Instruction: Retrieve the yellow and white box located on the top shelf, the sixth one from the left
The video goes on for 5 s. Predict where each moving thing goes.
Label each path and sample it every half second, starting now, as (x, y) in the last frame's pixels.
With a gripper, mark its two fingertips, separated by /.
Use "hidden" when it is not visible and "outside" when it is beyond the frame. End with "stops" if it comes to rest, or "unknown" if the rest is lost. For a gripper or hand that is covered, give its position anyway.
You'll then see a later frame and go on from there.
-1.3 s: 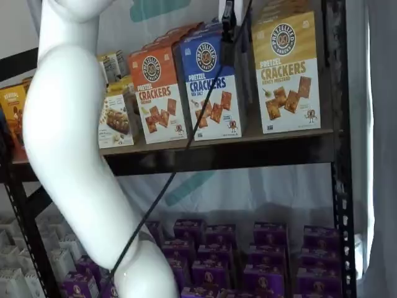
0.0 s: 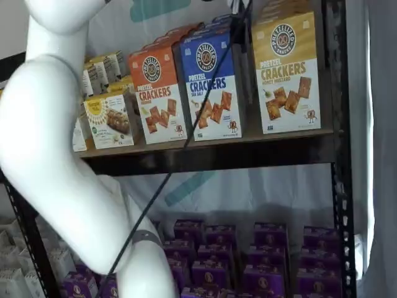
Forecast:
robot gripper: (237, 43)/(242, 37) (251, 38)/(254, 33) (257, 37)/(260, 33) (259, 39)/(262, 34) (262, 42)/(265, 37) (265, 42)/(268, 37) (268, 42)/(270, 38) (269, 43)/(272, 39) (270, 46)/(272, 41) stops

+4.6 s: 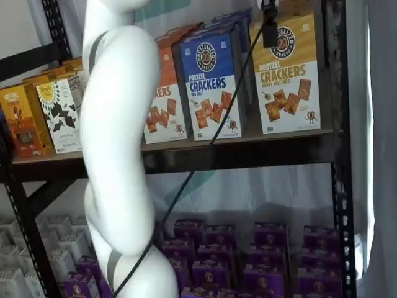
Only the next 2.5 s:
yellow and white pretzel cracker box: (286, 76) (285, 76) (282, 75) (274, 76) (269, 81) (254, 96)
robot gripper: (270, 47)/(272, 43) (270, 47)/(272, 42) (267, 45)/(269, 41) (257, 45)/(260, 40) (251, 50)/(254, 45) (235, 66)/(239, 60)

